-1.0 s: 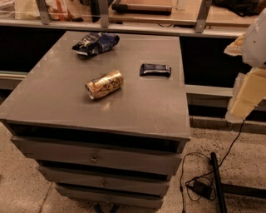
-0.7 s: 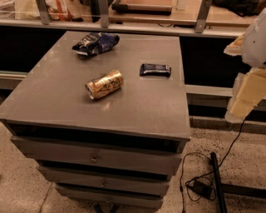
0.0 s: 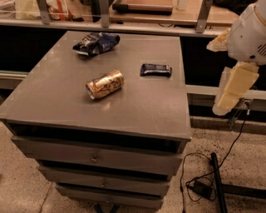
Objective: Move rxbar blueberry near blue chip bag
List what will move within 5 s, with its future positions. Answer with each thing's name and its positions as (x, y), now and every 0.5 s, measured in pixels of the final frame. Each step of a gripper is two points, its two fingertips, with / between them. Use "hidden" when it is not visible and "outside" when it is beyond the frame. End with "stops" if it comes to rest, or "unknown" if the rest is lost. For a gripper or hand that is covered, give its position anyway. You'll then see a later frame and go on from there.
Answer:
robot gripper with yellow fingers: (217, 112)/(207, 47) (199, 99)/(197, 44) (186, 89)/(195, 43) (182, 84)/(194, 44) (179, 83)/(194, 45) (172, 79)/(189, 45) (166, 79)/(181, 47) (162, 80)/(174, 50) (160, 80)/(169, 52) (159, 77)/(164, 57) (158, 73)/(160, 63)

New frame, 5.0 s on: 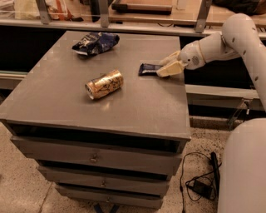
dark blue rxbar blueberry: (154, 70) (147, 67) (140, 64) (133, 61) (126, 55) (120, 52) (117, 52) (115, 51) (113, 51) (117, 54) (117, 54)
robot gripper with yellow fingers: (158, 73)/(160, 63) (151, 70)/(154, 60) (143, 68)/(148, 58) (135, 64)/(141, 54) (127, 59)/(134, 49) (121, 55)/(128, 46) (118, 55)/(124, 46) (115, 55)/(121, 45) (113, 53)/(120, 45) (116, 56)/(127, 43) (124, 56)/(138, 43)

